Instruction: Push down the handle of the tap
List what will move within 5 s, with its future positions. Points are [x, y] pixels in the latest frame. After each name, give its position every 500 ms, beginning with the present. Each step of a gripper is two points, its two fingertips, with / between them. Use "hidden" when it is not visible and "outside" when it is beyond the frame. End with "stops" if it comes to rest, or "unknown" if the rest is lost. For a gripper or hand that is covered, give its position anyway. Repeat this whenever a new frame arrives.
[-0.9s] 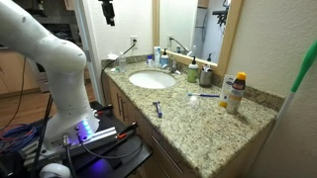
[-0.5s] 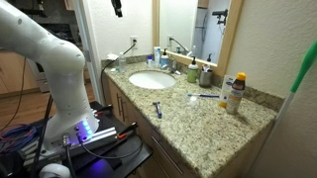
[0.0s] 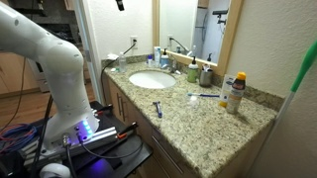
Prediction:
black robot gripper: [122, 10]/[120, 10] [138, 34]/[136, 34] [143, 39]/[140, 39] [154, 40]/[150, 38] [162, 45]/[156, 43] [166, 50]/[160, 48] [169, 52]/[164, 50] [172, 55]/[167, 53] [173, 57]/[168, 55] [172, 58]/[169, 57] [171, 58]/[169, 58]

